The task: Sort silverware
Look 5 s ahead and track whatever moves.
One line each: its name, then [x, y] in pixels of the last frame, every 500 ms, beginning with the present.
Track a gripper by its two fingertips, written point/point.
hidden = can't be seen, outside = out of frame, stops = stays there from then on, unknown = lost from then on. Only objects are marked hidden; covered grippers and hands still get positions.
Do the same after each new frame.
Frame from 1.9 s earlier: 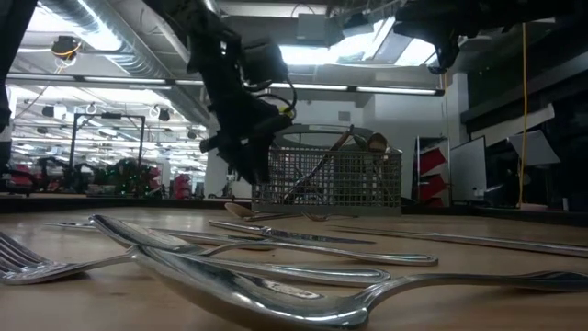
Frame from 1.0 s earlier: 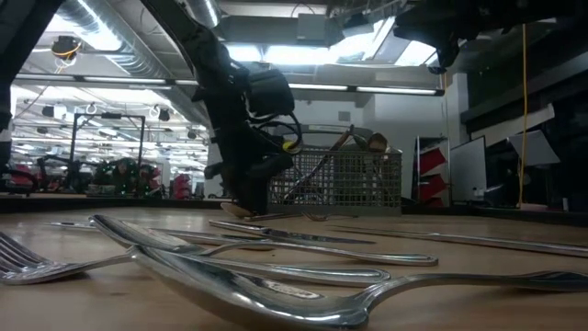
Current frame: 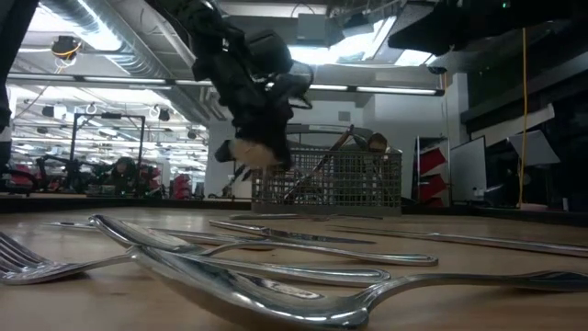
silver spoon: [264, 157] [318, 117] [322, 110] [323, 103] [326, 97] [332, 85] [336, 87] [338, 88] [336, 84] [342, 89] [348, 87]
robot's left gripper: [290, 165]/[290, 164] [328, 122]/[329, 122] [333, 116]/[334, 115] [336, 110]/[337, 109] [341, 103]/[342, 102] [348, 92]/[349, 91] [348, 93]/[349, 91] [346, 89]/[347, 87] [342, 80]/[343, 78] [342, 84]/[344, 68] [322, 71]/[322, 56]
robot's right gripper: [388, 45]/[387, 48] [366, 59]/[365, 59] [349, 83]/[344, 80] [351, 107]/[343, 101] [353, 106]/[347, 103] [354, 107]/[348, 104] [353, 107]/[352, 107] [353, 102]/[353, 102] [349, 98]/[349, 98] [353, 104]/[353, 104] [352, 91]/[352, 91]

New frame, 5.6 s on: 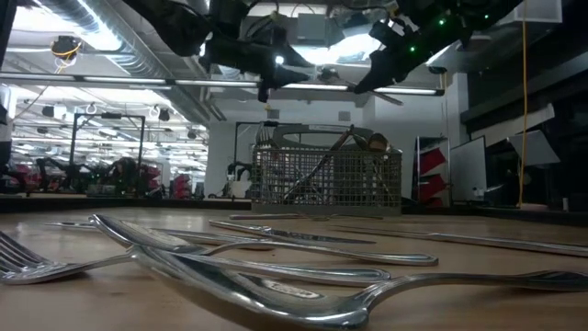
silver spoon: [356, 85] [346, 85] [337, 85] [341, 90] [354, 96] [367, 103] [373, 122] [376, 143] [376, 153] [376, 153] [381, 156]
robot's left gripper: [308, 78]/[313, 69] [300, 86]/[307, 78] [303, 81]/[309, 73] [315, 73]/[322, 64] [317, 73]/[323, 64] [312, 76]/[319, 67] [310, 87]/[317, 80] [310, 87]/[317, 80] [312, 86]/[319, 79] [313, 95]/[320, 88] [315, 100]/[322, 92]
robot's right gripper: [354, 91]/[355, 91] [343, 76]/[343, 77] [333, 91]/[334, 91] [332, 93]/[332, 93] [334, 92]/[334, 92] [362, 109]/[362, 109] [367, 129]/[367, 129] [375, 147]/[376, 147] [375, 150]/[379, 150] [376, 148]/[379, 148] [382, 151]/[386, 151]

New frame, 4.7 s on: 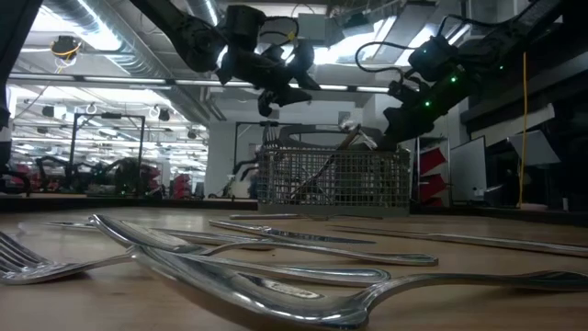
silver spoon: [377, 154] [384, 157] [390, 158] [395, 160] [395, 160] [395, 160] [398, 164] [410, 172] stops
robot's left gripper: [313, 97]/[320, 89] [315, 100]/[322, 93] [314, 101]/[322, 94] [313, 103]/[320, 96] [310, 114]/[318, 108] stops
robot's right gripper: [378, 146]/[382, 145] [383, 153]/[387, 153] [383, 143]/[387, 143] [374, 132]/[378, 132] [368, 126]/[371, 127] [371, 140]/[373, 140] [370, 135]/[373, 135] [372, 130]/[375, 130] [411, 123]/[414, 125] [444, 176]/[447, 176] [448, 201]/[451, 200]

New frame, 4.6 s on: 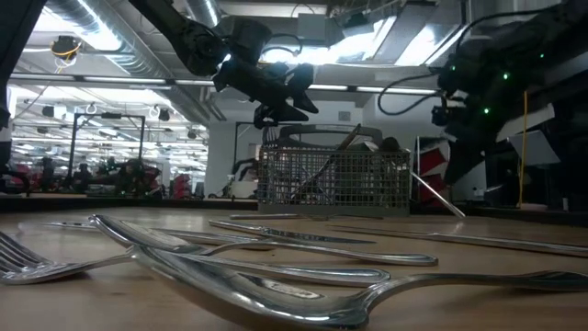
silver spoon: [412, 174] [412, 174] [411, 174] [402, 170] [394, 167] [387, 164] [386, 164] [384, 165] stops
gray cutlery basket: [334, 177] [334, 177] [334, 177] [328, 176] [323, 176] [319, 176] stops
robot's left gripper: [309, 118]/[317, 112] [309, 118]/[317, 112] [311, 117]/[318, 111] [312, 117]/[319, 110] [321, 101]/[328, 95] [340, 90]/[346, 86] [352, 122]/[358, 121] [354, 116]/[358, 117] [354, 116]/[356, 118] [357, 134]/[359, 137] [355, 139]/[357, 141]
robot's right gripper: [445, 183]/[448, 183] [449, 205]/[451, 204] [448, 218]/[449, 218] [423, 204]/[424, 204] [413, 195]/[413, 195] [413, 201]/[413, 200] [408, 198]/[409, 198] [408, 198]/[409, 198] [408, 198]/[408, 198] [407, 197]/[407, 197] [403, 194]/[404, 194]

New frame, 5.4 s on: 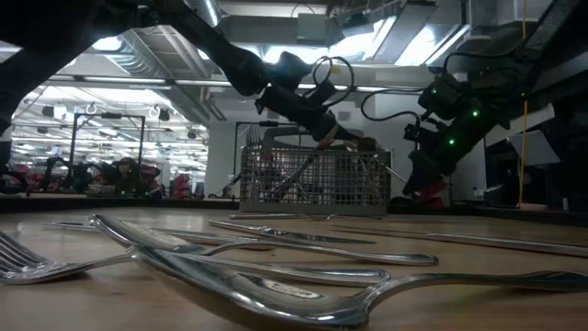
silver spoon: [379, 164] [377, 164] [379, 163] [395, 154] [378, 165] [378, 165] [368, 165] stops
gray cutlery basket: [315, 177] [315, 177] [317, 177] [326, 166] [309, 175] [308, 175] [296, 174] [290, 173] stops
robot's left gripper: [353, 143]/[354, 144] [351, 147]/[351, 147] [357, 138]/[357, 138] [366, 119]/[366, 119] [352, 137]/[352, 137] [350, 136]/[350, 136] [338, 138]/[338, 138] [340, 137]/[340, 137] stops
robot's right gripper: [400, 191]/[401, 191] [401, 191]/[401, 191] [403, 194]/[407, 194] [417, 208]/[423, 208] [421, 210]/[427, 211] [421, 211]/[427, 211] [414, 206]/[419, 207] [379, 150]/[385, 155] [370, 136]/[376, 143] [371, 140]/[378, 147] [366, 146]/[374, 153]

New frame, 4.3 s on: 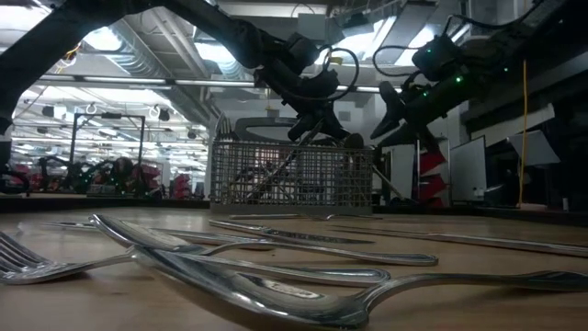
silver spoon: [366, 164] [366, 163] [367, 163] [367, 163] [362, 152] [365, 154] [357, 150] [350, 145] [352, 145] [355, 153] [356, 157]
robot's left gripper: [344, 137]/[344, 137] [344, 137]/[344, 137] [344, 137]/[344, 138] [346, 130]/[346, 130] [347, 118]/[347, 118] [341, 125]/[341, 125] [332, 128]/[332, 128] [316, 109]/[316, 109] [327, 105]/[327, 105] [346, 117]/[344, 119] [349, 103]/[346, 110]
robot's right gripper: [371, 139]/[378, 146] [366, 139]/[373, 146] [364, 153]/[371, 160] [366, 154]/[368, 155] [362, 143]/[363, 143] [367, 149]/[368, 150] [370, 152]/[371, 153] [372, 153]/[373, 154] [371, 153]/[373, 155] [366, 151]/[373, 155] [366, 150]/[373, 154]

